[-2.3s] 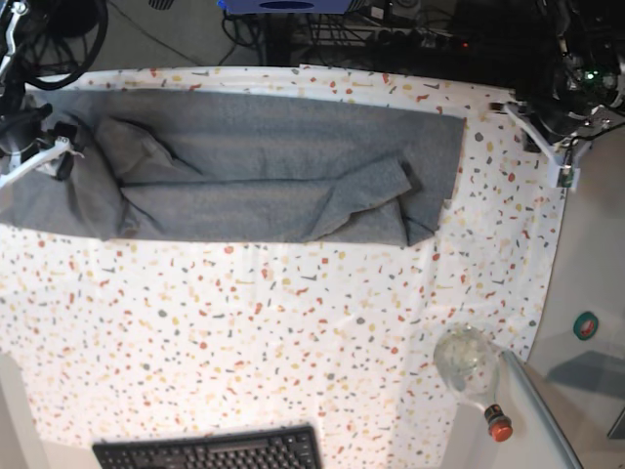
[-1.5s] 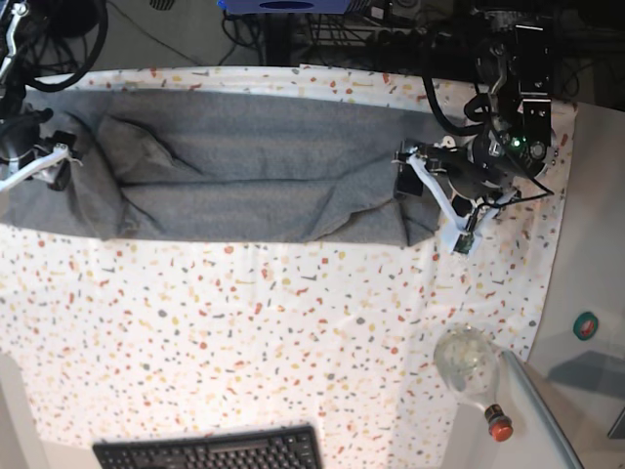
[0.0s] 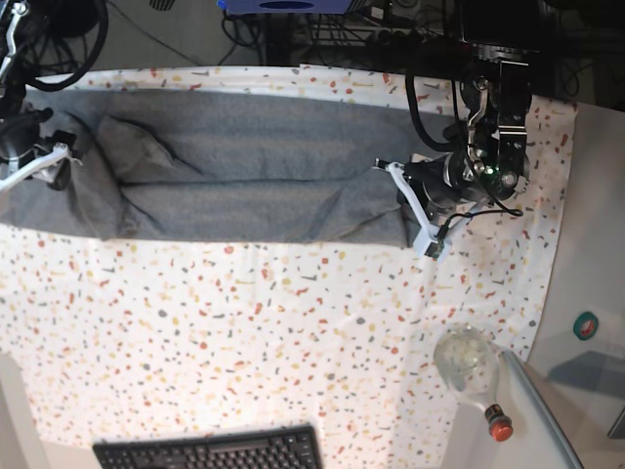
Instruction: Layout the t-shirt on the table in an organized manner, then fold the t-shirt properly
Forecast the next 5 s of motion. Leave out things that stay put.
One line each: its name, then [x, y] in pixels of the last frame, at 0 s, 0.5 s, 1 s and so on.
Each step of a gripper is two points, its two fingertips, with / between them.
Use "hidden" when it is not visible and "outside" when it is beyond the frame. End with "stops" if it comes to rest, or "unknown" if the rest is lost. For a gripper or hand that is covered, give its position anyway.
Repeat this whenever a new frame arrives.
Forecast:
robot's left gripper: [403, 203]/[402, 202] [387, 275]/[385, 274] [353, 316]/[351, 314] [373, 333]/[373, 332] [370, 299]/[370, 297] [415, 217]/[415, 215] [440, 214]/[439, 212] [445, 209]/[445, 208] [502, 241]/[480, 195] [406, 182]/[406, 182] [486, 195]/[486, 195]
robot's right gripper: [57, 193]/[31, 182] [148, 195]/[118, 193] [193, 217]/[163, 217] [190, 210]/[163, 207] [189, 210]/[162, 206] [189, 210]/[162, 206] [188, 210]/[162, 206] [190, 210]/[163, 206] [189, 209]/[163, 206] [179, 212]/[151, 210] [96, 211]/[69, 204]

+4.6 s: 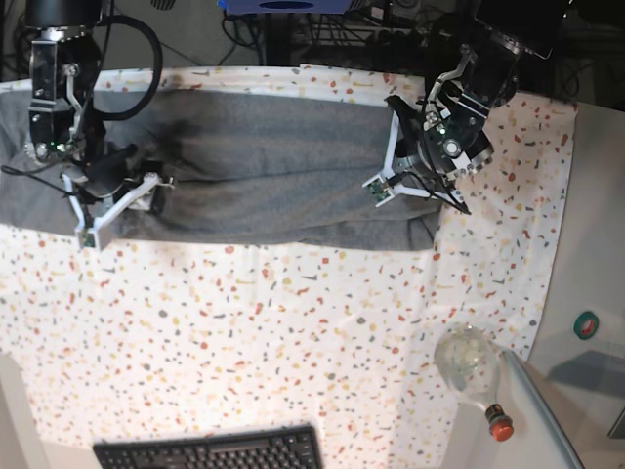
grey t-shirt: [221, 169] [221, 169] [221, 169] [221, 169] [221, 169] [277, 167] [259, 165] [230, 165] [225, 165] stops
robot's left gripper: [406, 170]/[406, 170] [490, 183]/[490, 183] [489, 180]/[440, 176] [448, 196]/[403, 190] [424, 191]/[408, 191] [486, 191]/[483, 190] [394, 183]/[391, 183] [315, 189]/[311, 188] [297, 179]/[294, 178] [291, 185]/[287, 185] [288, 186]/[285, 185]
robot's right gripper: [157, 217]/[130, 213] [92, 203]/[65, 196] [95, 189]/[70, 182] [97, 186]/[71, 178] [108, 176]/[82, 171] [107, 173]/[81, 168] [105, 181]/[80, 176] stops

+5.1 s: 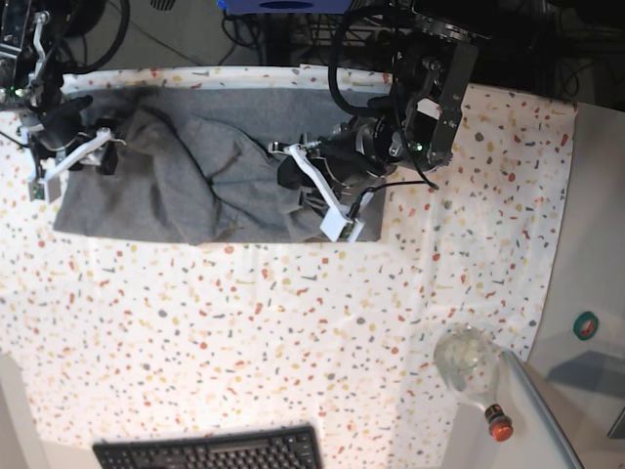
grey t-shirt: [224, 165] [224, 165] [224, 165] [224, 165] [224, 165] [223, 164] [223, 163] [223, 162] [220, 172] [245, 174] [265, 173]
robot's left gripper: [288, 186]/[284, 185] [289, 189]/[257, 184] [224, 196]/[193, 181] [414, 202]/[414, 202] [508, 161]/[508, 161] [431, 178]/[431, 178] [366, 166]/[366, 165] [386, 177]/[386, 177] [367, 200]/[367, 200] stops
robot's right gripper: [106, 179]/[80, 173] [106, 179]/[80, 173] [99, 180]/[73, 175] [38, 205]/[7, 187] [76, 187]/[52, 172] [111, 185]/[85, 174] [112, 171]/[95, 164] [109, 174]/[105, 172] [107, 193]/[105, 193] [171, 199]/[168, 199] [252, 167]/[249, 168]

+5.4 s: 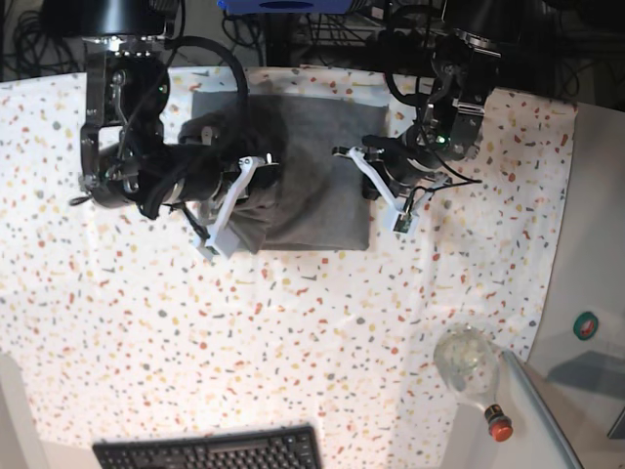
grey t-shirt: [281, 172] [255, 174] [235, 180] [241, 179] [252, 176] [262, 174] stops
robot's left gripper: [364, 198]/[364, 198] [337, 189]/[337, 189] [313, 191]/[313, 191] [320, 189]/[320, 189] [330, 190]/[330, 190] [386, 188]/[386, 188] [547, 154]/[547, 154] [570, 133]/[570, 133] [583, 139]/[583, 139] stops
robot's right gripper: [272, 185]/[269, 185] [230, 208]/[227, 208] [201, 211]/[198, 212] [214, 194]/[212, 194] [239, 190]/[237, 190] [258, 185]/[254, 186] [316, 186]/[289, 190] [335, 206]/[308, 215] [220, 202]/[219, 202] [306, 225]/[305, 225] [308, 163]/[307, 163]

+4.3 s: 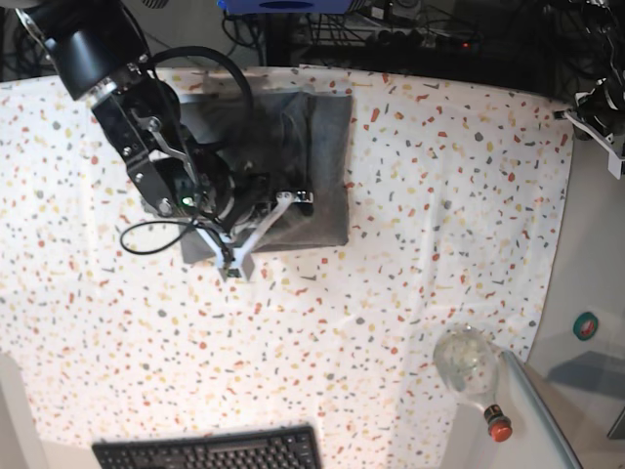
grey t-shirt: [263, 174] [264, 174] [264, 174] [271, 167] [277, 162] [277, 162] [282, 163] [291, 177] [287, 194] [274, 191] [276, 191]
robot's left gripper: [581, 139]/[581, 139] [582, 139]/[582, 139] [565, 145]/[565, 145] [562, 148]/[562, 148] [490, 160]/[489, 160] [391, 169]/[343, 165] [347, 178]/[312, 175] [346, 210]/[343, 208] [265, 255]/[264, 251] [268, 236]/[268, 231] [276, 245]/[276, 236]
robot's right gripper: [267, 217]/[266, 217] [322, 216]/[321, 216] [300, 156]/[299, 156] [343, 119]/[343, 120] [296, 193]/[295, 193] [213, 177]/[212, 177] [207, 175]/[206, 175] [77, 190]/[76, 190] [57, 149]/[56, 149] [64, 136]/[63, 136] [64, 136]/[64, 136]

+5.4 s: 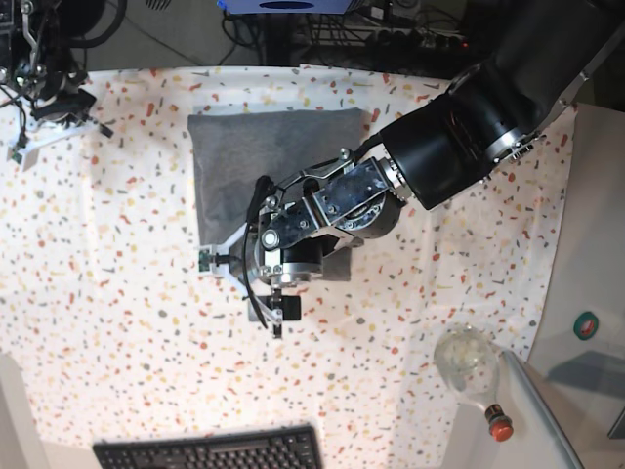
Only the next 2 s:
robot's left gripper: [264, 296]/[261, 251] [404, 265]/[404, 265] [440, 51]/[440, 51] outside outside
robot's right gripper: [73, 135]/[73, 135] [56, 140]/[55, 139] [67, 4]/[67, 4] outside outside

